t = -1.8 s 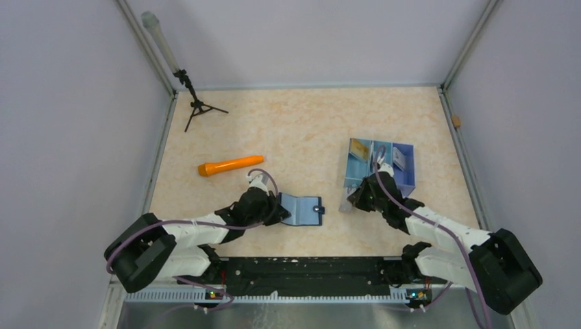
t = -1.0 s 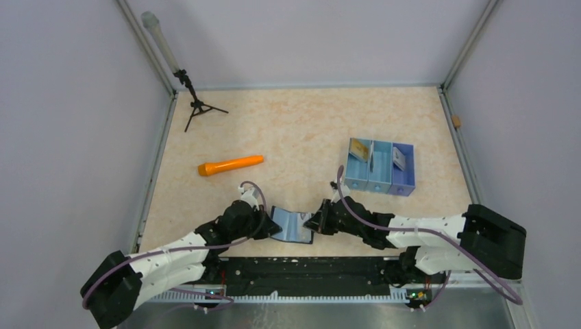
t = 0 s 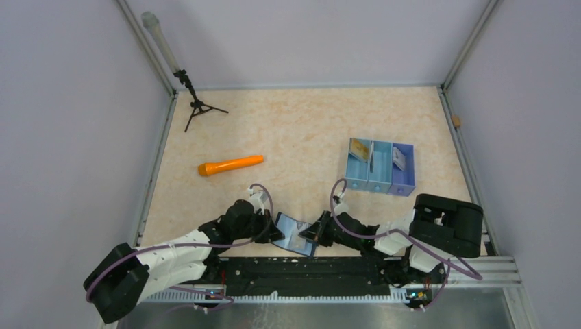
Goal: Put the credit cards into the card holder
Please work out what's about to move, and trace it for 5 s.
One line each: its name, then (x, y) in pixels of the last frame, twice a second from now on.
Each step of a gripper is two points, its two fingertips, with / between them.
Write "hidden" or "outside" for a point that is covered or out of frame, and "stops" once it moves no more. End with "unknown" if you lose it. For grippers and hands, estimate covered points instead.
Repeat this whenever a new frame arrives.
dark blue card holder: (295, 234) (295, 234) (294, 234) (293, 234) (291, 234) (291, 234) (294, 233) (300, 232) (314, 231) (320, 231) (321, 230)
silver patterned credit card: (299, 234) (297, 234) (295, 234) (293, 233) (291, 232) (288, 232) (287, 231) (291, 230) hidden hidden (313, 229)
robot's left gripper: (283, 236)/(284, 236) (283, 237)/(284, 237) (283, 237)/(284, 237) (279, 232)/(288, 232) (266, 227)/(273, 226) (268, 228)/(268, 228) (269, 229)/(269, 229) (273, 231)/(273, 231) (274, 232)/(274, 232) (277, 231)/(277, 231) (283, 224)/(290, 222)
robot's right gripper: (300, 233)/(300, 233) (298, 233)/(298, 233) (296, 233)/(296, 233) (294, 231)/(294, 231) (295, 231)/(295, 231) (291, 229)/(291, 229) (287, 226)/(290, 228) (288, 225)/(301, 227) (297, 225)/(317, 225) (304, 224)/(328, 222) (314, 226)/(335, 227)

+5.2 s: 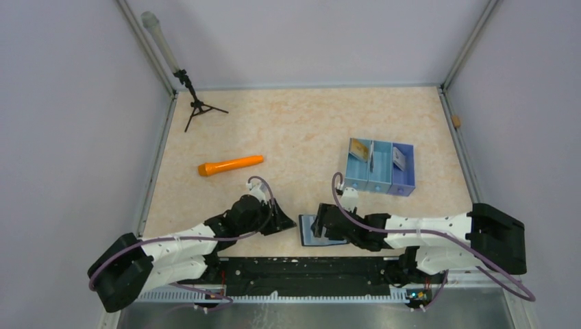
silver patterned credit card: (313, 229) (311, 228) (307, 228) (306, 228) (305, 228) (303, 228) stops
robot's left gripper: (288, 226)/(295, 224) (295, 226)/(298, 225) (296, 228)/(298, 227) (286, 221)/(291, 219) (290, 229)/(294, 228) (292, 229)/(292, 229) (291, 230)/(291, 230) (276, 227)/(289, 223) (264, 200)/(284, 194) (242, 167)/(267, 167) (239, 169)/(264, 170)
robot's right gripper: (313, 226)/(331, 227) (311, 227)/(326, 228) (307, 228)/(317, 228) (307, 227)/(318, 228) (306, 227)/(317, 228) (303, 226)/(313, 227) (297, 228)/(307, 230) (301, 212)/(322, 212) (340, 161)/(365, 162) (356, 147)/(379, 149) (352, 146)/(372, 148)

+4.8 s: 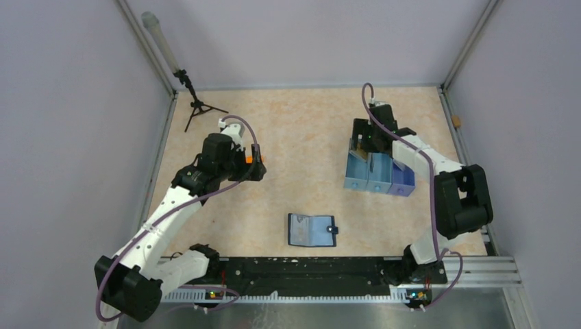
grey credit card with black stripe: (372, 157) (376, 159) (379, 161) (378, 161) (378, 162) (377, 160) (376, 159) (380, 158) (374, 156) (344, 183) (319, 214)
robot's left gripper: (239, 169)/(264, 170) (239, 169)/(264, 170) (239, 169)/(264, 170) (239, 170)/(264, 171) (239, 171)/(264, 172) (240, 171)/(265, 172) (240, 171)/(265, 172) (240, 171)/(265, 172) (257, 176)/(279, 180) (295, 191)/(310, 203) (309, 212)/(313, 218)
robot's right gripper: (353, 146)/(373, 148) (354, 143)/(370, 145) (359, 143)/(368, 144) (359, 145)/(380, 147) (359, 150)/(378, 152) (360, 149)/(373, 151) (366, 148)/(370, 148) (377, 147)/(377, 147) (387, 141)/(387, 141) (339, 182)/(339, 182) (318, 204)/(318, 204)

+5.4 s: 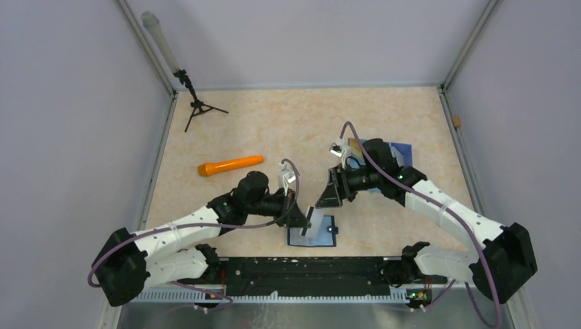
grey credit card with black stripe: (312, 222) (306, 226) (304, 229) (303, 231) (301, 233) (300, 233) (302, 233) (303, 232) stops
robot's left gripper: (310, 224)/(310, 224) (305, 228)/(305, 228) (303, 230)/(303, 230) (302, 234)/(302, 234) (300, 236)/(300, 236) (301, 233)/(301, 233) (303, 235)/(303, 235) stops
robot's right gripper: (316, 205)/(323, 200) (329, 224)/(344, 223) (325, 228)/(340, 228) (334, 225)/(337, 225) stops

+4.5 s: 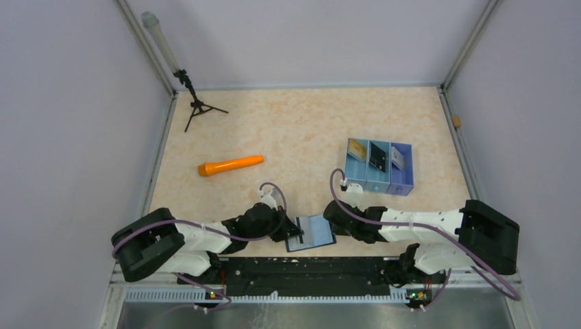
grey credit card with black stripe: (303, 231) (307, 232) (306, 232) (307, 233) (308, 232) (310, 232) (310, 232) (310, 233) (312, 232) stops
robot's left gripper: (302, 232)/(302, 232) (306, 233)/(306, 233) (306, 235)/(306, 235) (305, 235)/(305, 235) (305, 236)/(305, 236) (308, 234)/(308, 234) (307, 235)/(309, 234) (299, 232)/(310, 229) (300, 234)/(309, 231) (306, 231)/(315, 229) (309, 231)/(316, 229)

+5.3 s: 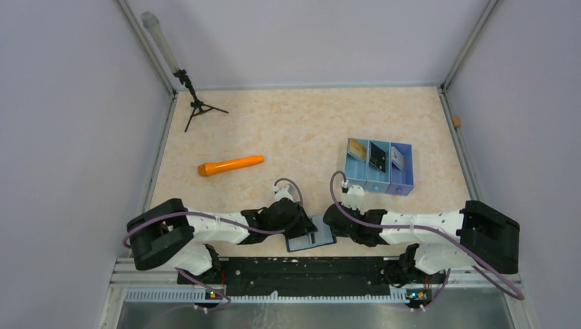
robot's left gripper: (310, 231)/(317, 229) (310, 230)/(317, 228) (310, 226)/(319, 223) (283, 223)/(300, 219) (286, 231)/(297, 229) (289, 231)/(296, 229) (291, 231)/(292, 231) (292, 232)/(292, 232) (292, 232)/(293, 232) (287, 231)/(292, 229) (263, 221)/(284, 214)
robot's right gripper: (334, 225)/(335, 225) (335, 225)/(335, 225) (338, 227)/(339, 227) (332, 223)/(342, 223) (328, 233)/(335, 233) (329, 235)/(334, 235) (328, 234)/(330, 235) (326, 231)/(327, 231) (314, 228)/(316, 228) (299, 226)/(309, 225) (322, 221)/(337, 221)

